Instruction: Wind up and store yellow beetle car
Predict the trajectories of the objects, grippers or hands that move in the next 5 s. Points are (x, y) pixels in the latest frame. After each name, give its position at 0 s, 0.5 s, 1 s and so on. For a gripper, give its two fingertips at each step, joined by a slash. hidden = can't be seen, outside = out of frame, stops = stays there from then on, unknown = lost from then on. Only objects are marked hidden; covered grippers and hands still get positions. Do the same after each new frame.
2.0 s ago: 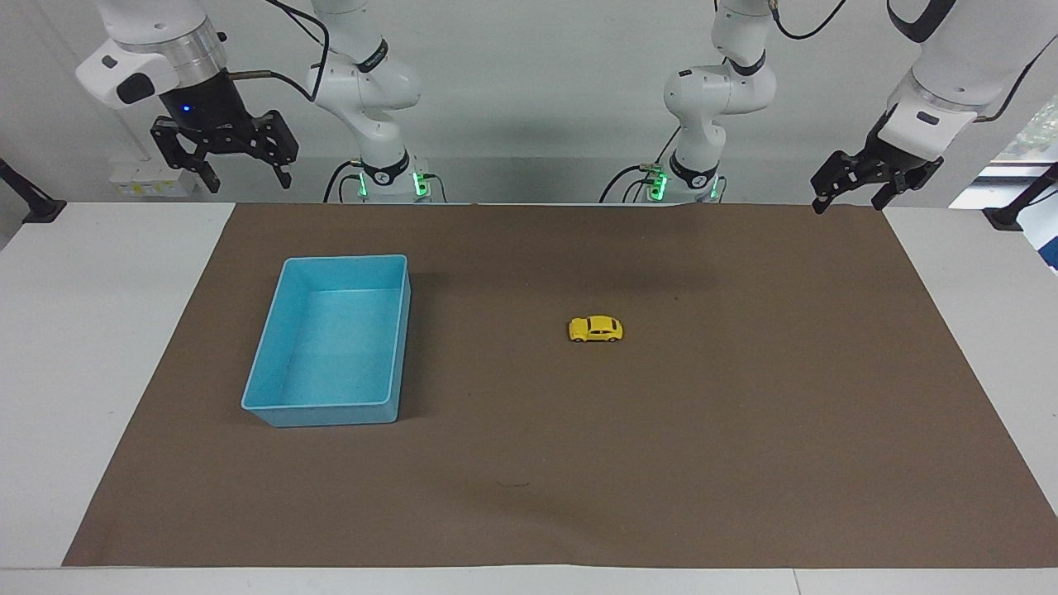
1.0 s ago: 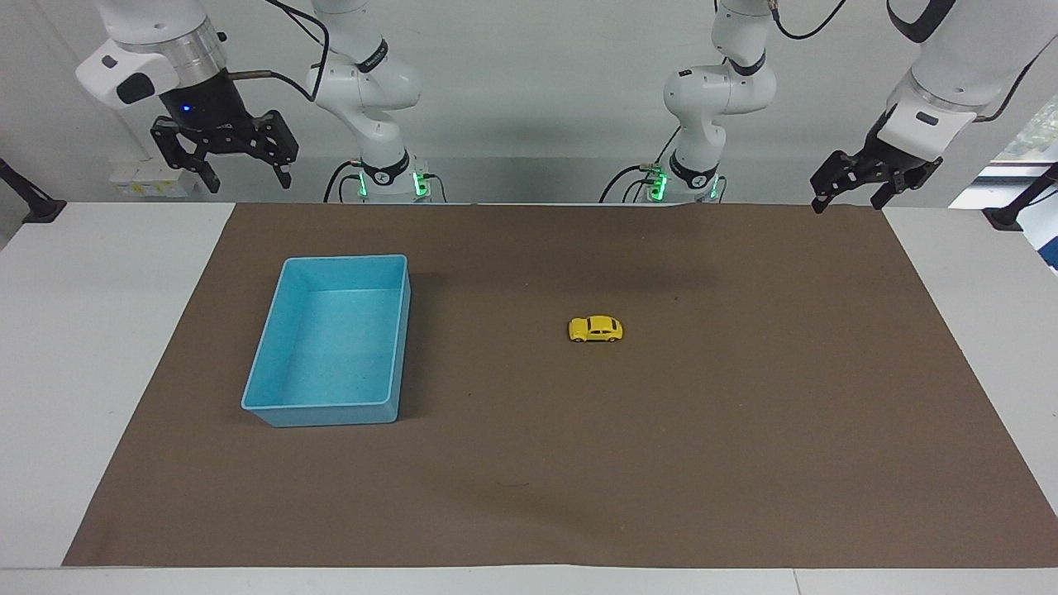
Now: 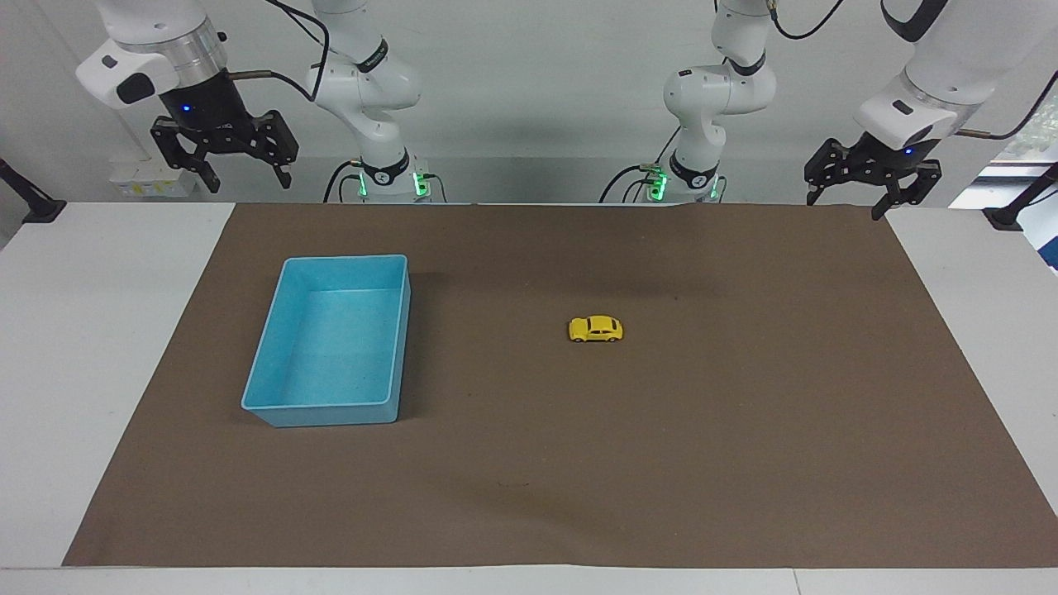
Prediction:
robot's left gripper: (799, 196)/(857, 221) (767, 215)/(812, 252) (758, 226)/(792, 269) (723, 259)/(744, 304) (644, 288)/(656, 329) (609, 297)/(618, 335) (600, 304)/(608, 341) (592, 304)/(599, 338) (597, 316)/(601, 334) stops

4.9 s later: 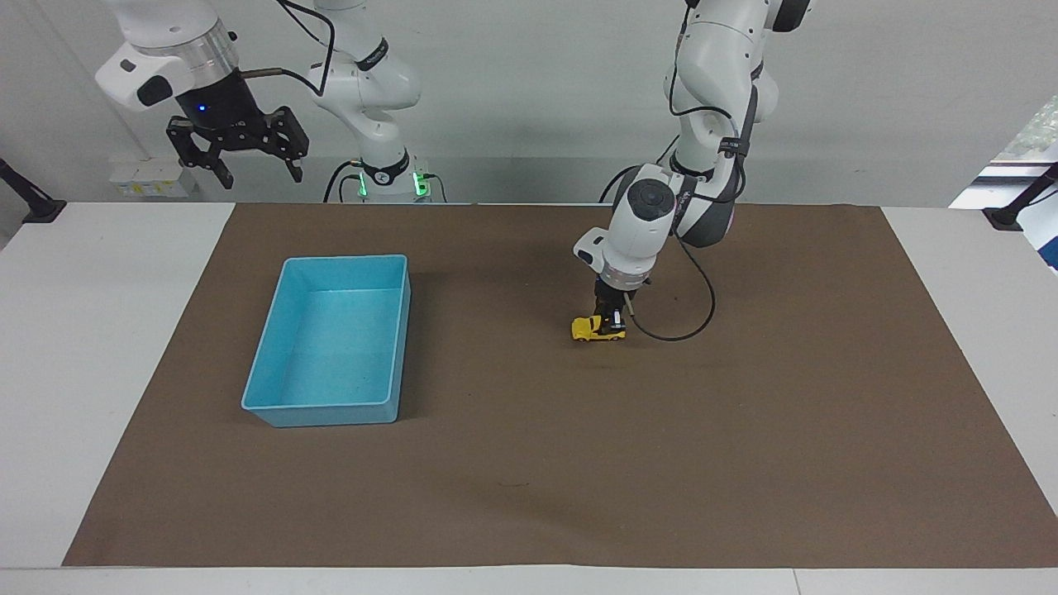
yellow beetle toy car: (598, 329) (607, 329) (608, 329) (640, 334) (661, 336) (682, 339) (671, 339) (526, 339) (460, 341) (433, 342) (431, 342)
robot's left gripper: (600, 318)/(603, 333) (608, 319)/(613, 334) (624, 321)/(629, 336) (641, 323)/(646, 339) (663, 326)/(667, 342) (684, 328)/(689, 344) (697, 311)/(705, 345) (720, 298)/(750, 336) (752, 297)/(804, 314) (806, 255)/(862, 260) (805, 232)/(861, 235)
robot's right gripper: (231, 183)/(296, 178) (234, 182)/(298, 177) (233, 184)/(297, 178) (236, 184)/(300, 178) (236, 184)/(301, 178) (237, 184)/(301, 178) (237, 184)/(301, 178) (239, 185)/(303, 179) (264, 194)/(325, 173) (312, 202)/(358, 168) (340, 225)/(369, 184)

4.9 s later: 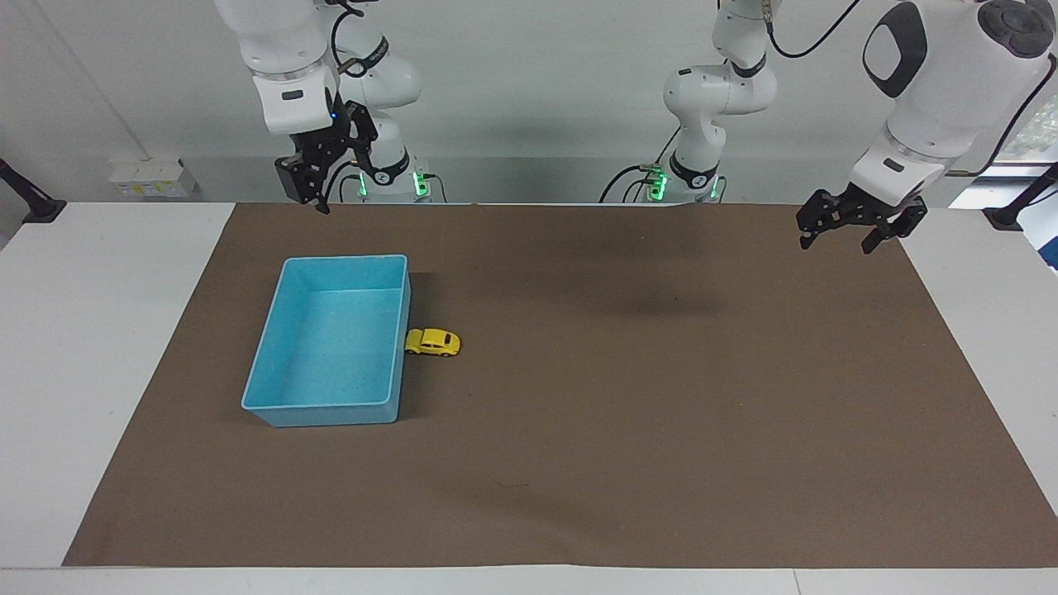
yellow beetle toy car: (431, 342) (431, 342) (431, 342) (431, 342) (431, 342) (431, 342) (431, 342) (433, 342) (436, 342) (433, 325) (410, 310)
robot's right gripper: (331, 217)/(364, 177) (378, 249)/(399, 207) (402, 280)/(416, 239) (412, 308)/(425, 269) (422, 326)/(432, 288) (424, 347)/(434, 309) (426, 352)/(433, 323) (428, 347)/(432, 331) (436, 347)/(439, 330) (435, 330)/(439, 313) (412, 312)/(417, 294)

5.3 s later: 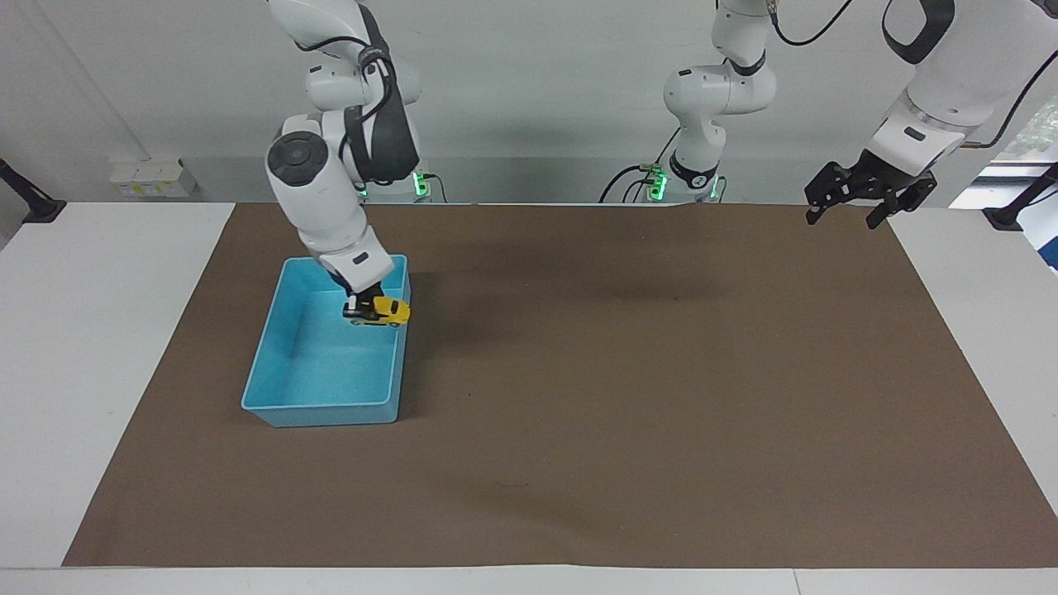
yellow beetle toy car: (380, 311) (348, 317) (347, 321) (349, 327) stops
robot's right gripper: (372, 318)/(376, 299) (338, 316)/(342, 298) (341, 327)/(344, 310) (344, 332)/(347, 315) (347, 336)/(350, 319) (342, 344)/(350, 306) (324, 339)/(335, 297) (293, 308)/(319, 265) (258, 271)/(307, 237) (239, 239)/(304, 226) (241, 220)/(305, 218)

